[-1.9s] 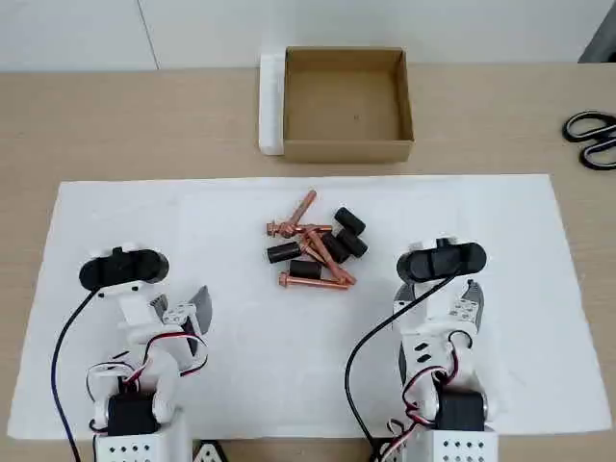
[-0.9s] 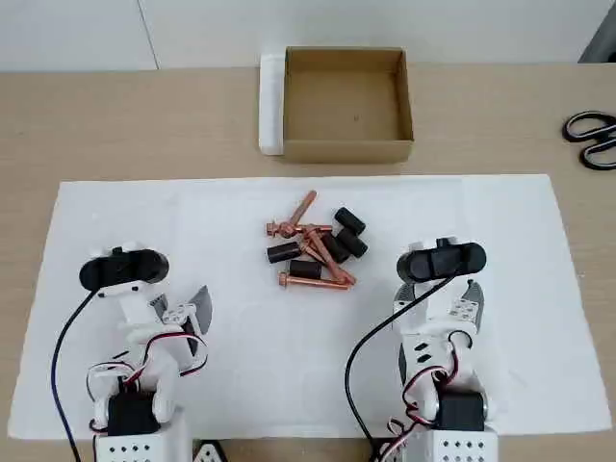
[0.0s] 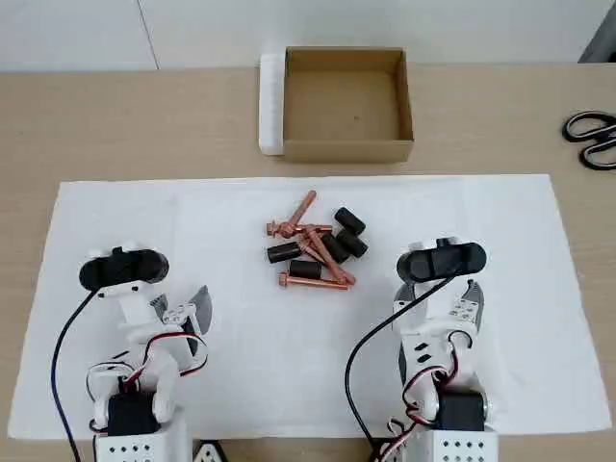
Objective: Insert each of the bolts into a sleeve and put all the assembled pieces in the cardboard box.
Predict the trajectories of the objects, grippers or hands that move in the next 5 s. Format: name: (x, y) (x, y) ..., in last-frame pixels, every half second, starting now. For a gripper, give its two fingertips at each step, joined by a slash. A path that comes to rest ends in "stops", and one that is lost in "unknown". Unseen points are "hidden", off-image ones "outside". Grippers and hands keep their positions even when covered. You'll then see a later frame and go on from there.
left gripper: (163, 294)/(205, 286) (163, 294)/(205, 286) (163, 294)/(205, 286) (163, 294)/(205, 286) (163, 292)/(205, 284) (118, 277)/(161, 263) (67, 277)/(110, 252) (41, 285)/(81, 256) (60, 257)/(97, 239) (88, 249)/(130, 238) (99, 245)/(143, 237)
right gripper: (409, 281)/(474, 280) (408, 281)/(473, 280) (408, 281)/(473, 280) (408, 281)/(473, 280) (418, 278)/(496, 268) (459, 259)/(562, 251) (465, 236)/(562, 227) (419, 219)/(482, 206) (377, 227)/(430, 214) (368, 212)/(416, 201) (340, 212)/(384, 200)

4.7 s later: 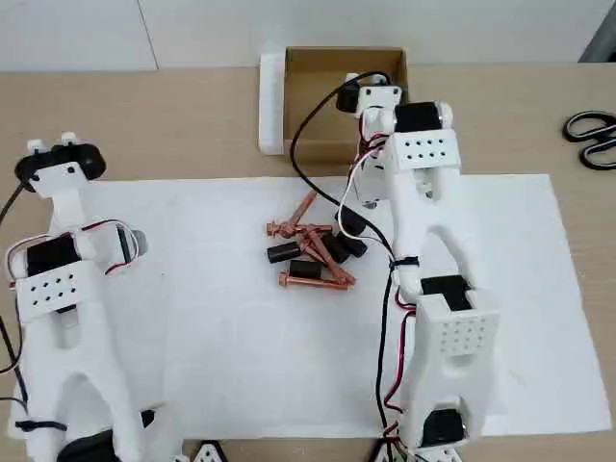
black sleeve: (349, 221) (349, 221) (349, 222) (349, 223) (373, 207) (387, 196) (394, 255) (402, 253) (403, 251) (407, 258) (408, 258)
right gripper: (364, 206)/(410, 196) (337, 218)/(378, 205) (336, 225)/(367, 213) (339, 225)/(359, 217) (363, 207)/(383, 200) (376, 194)/(397, 190) (383, 253)/(403, 247) (392, 251)/(412, 248) (392, 249)/(412, 246) (397, 254)/(417, 251) (397, 254)/(418, 252)

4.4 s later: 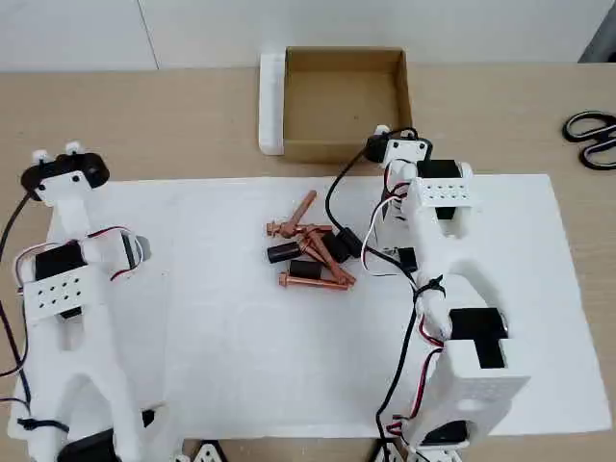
black sleeve: (407, 258) (407, 258) (408, 259) (408, 259) (409, 240) (409, 220) (429, 220) (440, 219) stops
left gripper: (104, 251)/(147, 244) (105, 253)/(149, 245) (106, 255)/(150, 247) (107, 257)/(151, 249) (125, 239)/(169, 234) (142, 220)/(188, 218) (230, 228)/(271, 234) (296, 240)/(334, 249) (308, 251)/(345, 253) (310, 253)/(332, 255) (310, 252)/(322, 253)
right gripper: (397, 254)/(417, 251) (397, 254)/(417, 252) (397, 254)/(418, 252) (398, 254)/(419, 253) (398, 235)/(419, 233) (398, 216)/(420, 213) (418, 214)/(440, 213) (428, 213)/(450, 213) stops

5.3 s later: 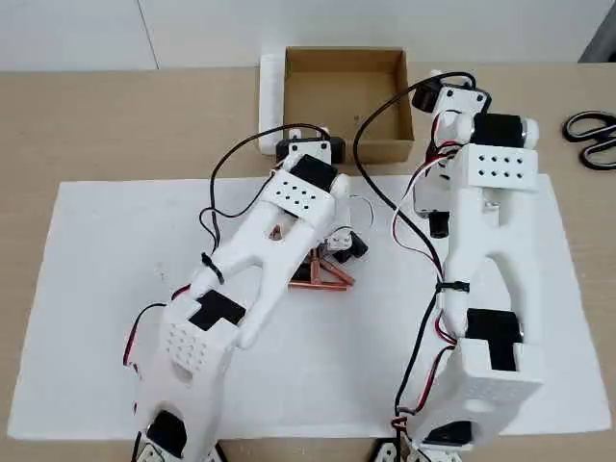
copper bolt: (316, 253) (306, 219) (268, 234) (215, 267) (202, 274) (198, 279) stops
left gripper: (310, 252)/(322, 253) (300, 218)/(313, 219) (261, 231)/(275, 234) (209, 262)/(223, 267) (197, 266)/(210, 270) stops

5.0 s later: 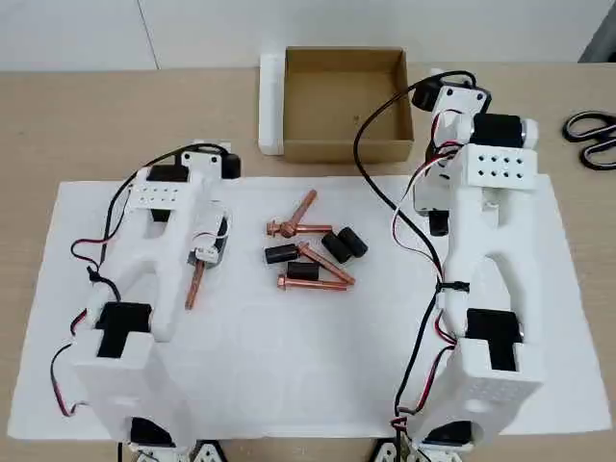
black sleeve: (439, 221) hidden hidden (437, 237) (412, 241) (372, 256) (334, 272) (328, 283) (326, 287) (326, 287) hidden
copper bolt: (196, 278) (188, 239) (198, 206) (199, 194) (225, 204) (254, 210) (275, 212) (299, 219) (310, 225) (311, 236) (314, 252)
left gripper: (193, 265)/(207, 269) (184, 222)/(197, 225) (191, 201)/(207, 203) (191, 187)/(208, 185) (216, 195)/(234, 191) (244, 198)/(265, 196) (266, 197)/(288, 198) (290, 206)/(312, 208) (300, 213)/(322, 215) (301, 224)/(324, 226) (302, 236)/(331, 242)
right gripper: (427, 215)/(449, 215) (456, 167)/(483, 167) (439, 192)/(466, 187) (426, 220)/(452, 217) (397, 231)/(423, 226) (356, 249)/(381, 240) (319, 269)/(343, 254) (312, 283)/(334, 264) stops

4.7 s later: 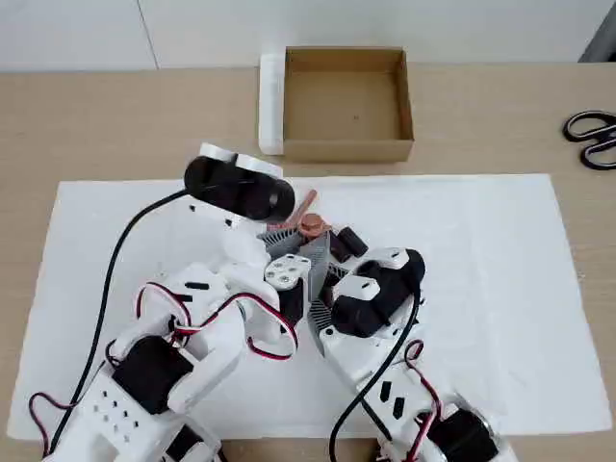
copper bolt: (312, 242) (315, 258) (317, 275) (338, 267) (370, 243) hidden (360, 74) hidden hidden hidden hidden
cardboard box: (347, 104) (347, 104) (347, 104) (347, 104) (347, 104) (347, 104) (347, 104) (347, 104) (347, 105) (347, 103) (383, 55)
left gripper: (302, 230)/(325, 233) (302, 240)/(335, 249) (301, 250)/(344, 264) (248, 252)/(296, 262) (160, 248)/(211, 249) (113, 258)/(166, 252) (119, 268)/(172, 263) stops
right gripper: (310, 287)/(331, 267) (310, 287)/(331, 267) (310, 287)/(331, 267) (328, 268)/(351, 251) (358, 238)/(384, 224) (378, 164)/(405, 153) (357, 89)/(379, 82) (349, 92)/(369, 87) (347, 101)/(386, 92) (344, 58)/(395, 42) (347, 52)/(415, 35)

